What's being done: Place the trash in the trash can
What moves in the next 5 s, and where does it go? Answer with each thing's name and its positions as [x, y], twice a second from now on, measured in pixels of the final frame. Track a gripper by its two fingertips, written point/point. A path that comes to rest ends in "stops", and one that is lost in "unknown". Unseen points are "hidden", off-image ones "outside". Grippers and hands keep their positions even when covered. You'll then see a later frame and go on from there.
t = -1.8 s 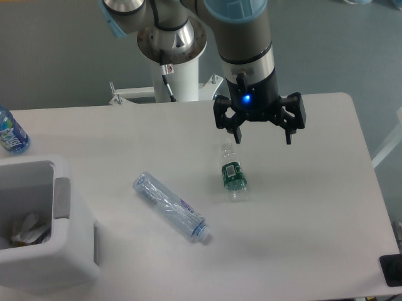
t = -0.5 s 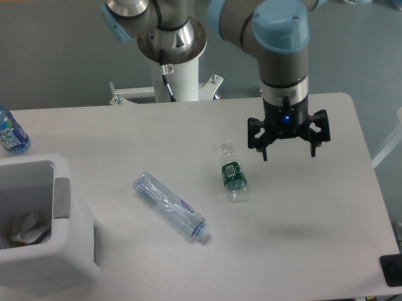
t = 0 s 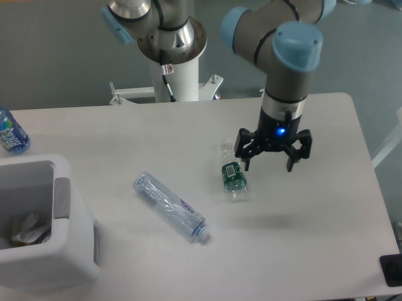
small plastic bottle with green label: [233, 171] [233, 171] [233, 171] [233, 171] [234, 171] [235, 171] [236, 171] [239, 170] [243, 171] [206, 179] [169, 188]
gripper: [286, 170]/[247, 169] [263, 177]/[228, 174] [265, 191]/[231, 190] [258, 191]/[225, 189] [253, 192]/[221, 190] [249, 192]/[223, 191] [246, 192]/[225, 190] [248, 193]/[227, 191] [259, 193]/[237, 192] [273, 210]/[245, 212] [226, 231]/[190, 232]

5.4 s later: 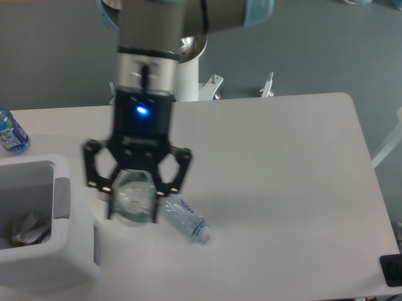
small plastic bottle with green label: [136, 195] [55, 195] [4, 197] [19, 212] [30, 228] stops
gripper: [153, 218]/[111, 215] [52, 214]/[8, 204] outside outside [87, 222]/[29, 216] [215, 218]/[177, 231] [235, 224]/[205, 242] [235, 225]/[207, 244] [233, 227]/[205, 245] [221, 229]/[196, 245] [212, 231]/[195, 242]

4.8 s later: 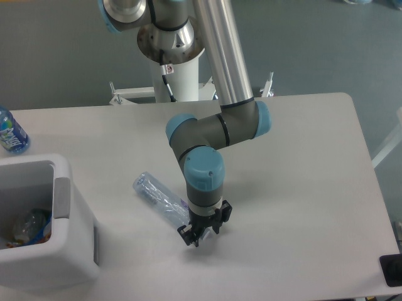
large clear plastic bottle with white cap: [171, 207] [173, 202] [175, 199] [176, 198] [179, 201] [170, 198] [118, 178] [54, 176] [28, 183] [28, 191] [37, 197]
gripper: [217, 232]/[197, 244] [210, 232]/[196, 241] [207, 233]/[198, 239] [209, 233]/[201, 238] [216, 236]/[208, 241] [213, 235]/[201, 240] [138, 209]/[121, 212] [52, 207]/[32, 208] [8, 225]/outside outside [4, 258]/outside

